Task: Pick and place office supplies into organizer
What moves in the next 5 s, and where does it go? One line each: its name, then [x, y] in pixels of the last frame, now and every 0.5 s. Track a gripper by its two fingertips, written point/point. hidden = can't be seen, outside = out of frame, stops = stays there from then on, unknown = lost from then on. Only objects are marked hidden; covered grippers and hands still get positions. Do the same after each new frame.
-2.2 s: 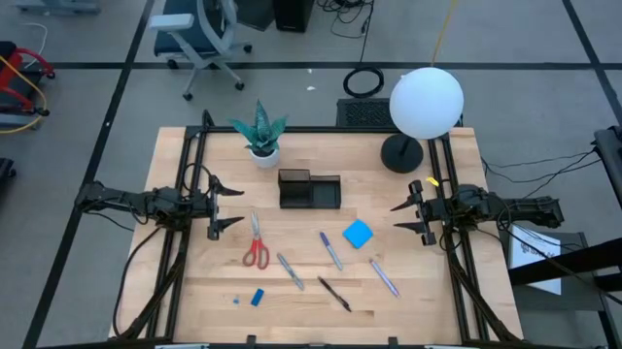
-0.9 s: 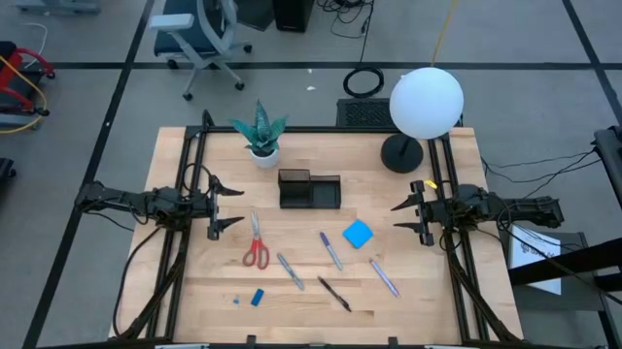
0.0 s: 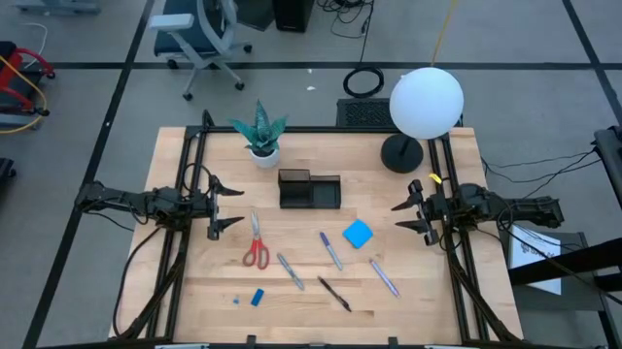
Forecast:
robot's right gripper: [394, 224]/[390, 212] [396, 223]/[392, 210] [404, 217]/[399, 205] [409, 216]/[402, 205] [411, 218]/[402, 206] [390, 221]/[384, 209] [386, 230]/[383, 220] [380, 245]/[382, 235] [387, 259]/[394, 250] [394, 264]/[402, 255] [393, 272]/[401, 263]

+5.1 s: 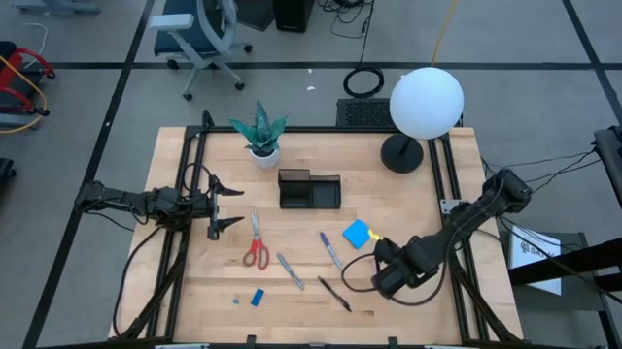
robot's right gripper: [392, 273]/[401, 263] [384, 279]/[392, 269] [378, 280]/[387, 271] [377, 281]/[385, 274] [382, 286]/[390, 279] [384, 288]/[392, 280] [384, 285]/[391, 276] [385, 286]/[392, 277] [382, 289]/[388, 279] stops

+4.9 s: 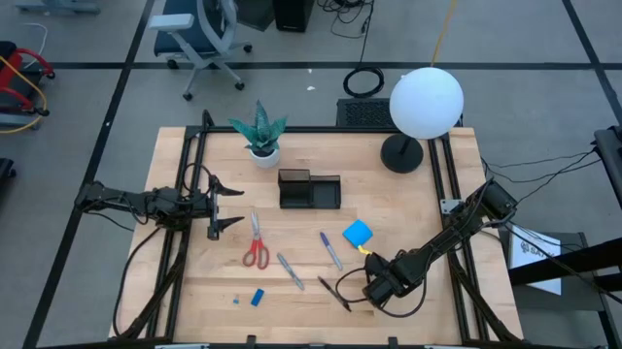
light purple pen: hidden hidden hidden hidden [381, 280] [365, 286] [353, 292] stops
robot's right gripper: [380, 287]/[387, 278] [379, 292]/[387, 283] [378, 294]/[386, 286] [386, 289]/[388, 286] [384, 285]/[384, 284] [369, 266]/[370, 266] [359, 277]/[360, 277] [354, 286]/[354, 286] [350, 281]/[350, 281] [352, 285]/[352, 285] [362, 288]/[362, 288]

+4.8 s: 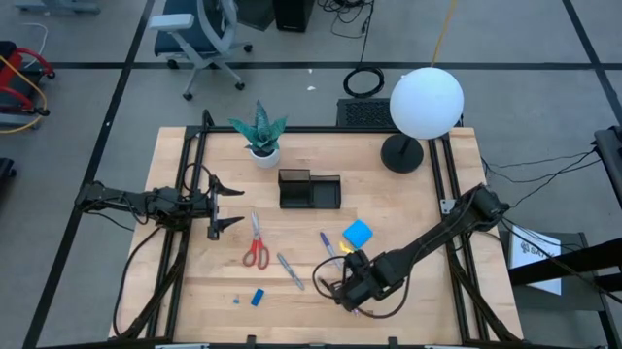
light purple pen: [353, 292] [353, 292] [353, 292] [353, 292] [353, 292] [354, 292] [358, 293] [360, 293] [363, 292] [366, 288] [353, 271]
robot's right gripper: [354, 288]/[354, 288] [362, 287]/[362, 287] [351, 293]/[351, 293] [344, 293]/[344, 293] [350, 294]/[357, 292] [348, 287]/[358, 284] [357, 282]/[367, 278] [354, 283]/[362, 278] [363, 283]/[365, 282] [360, 283]/[361, 282] [349, 260]/[349, 259]

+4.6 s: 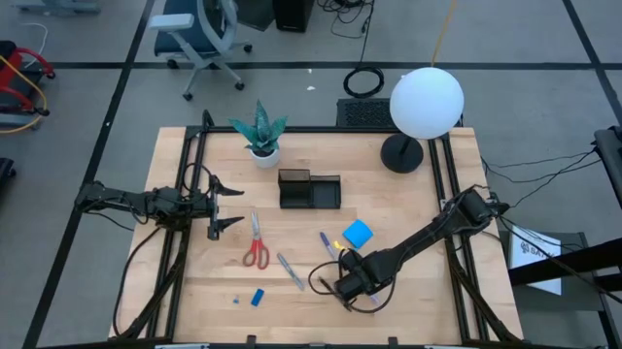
light purple pen: [366, 287] [349, 268] [332, 248] [321, 230] [320, 214] [318, 209] [307, 212] [296, 218] stops
robot's left gripper: [244, 195]/[244, 218] [244, 195]/[244, 218] [244, 195]/[244, 218] [243, 193]/[243, 217] [234, 184]/[232, 206] [237, 188]/[235, 212] [245, 189]/[243, 213] [268, 203]/[263, 229] [274, 203]/[270, 228] [291, 205]/[288, 230] [304, 204]/[304, 229]
robot's right gripper: [360, 281]/[361, 280] [344, 251]/[345, 250] [324, 235]/[324, 234] [320, 224]/[320, 223] [318, 211]/[318, 210] [317, 200]/[317, 199] [303, 209]/[303, 207] [294, 217]/[294, 215] stops

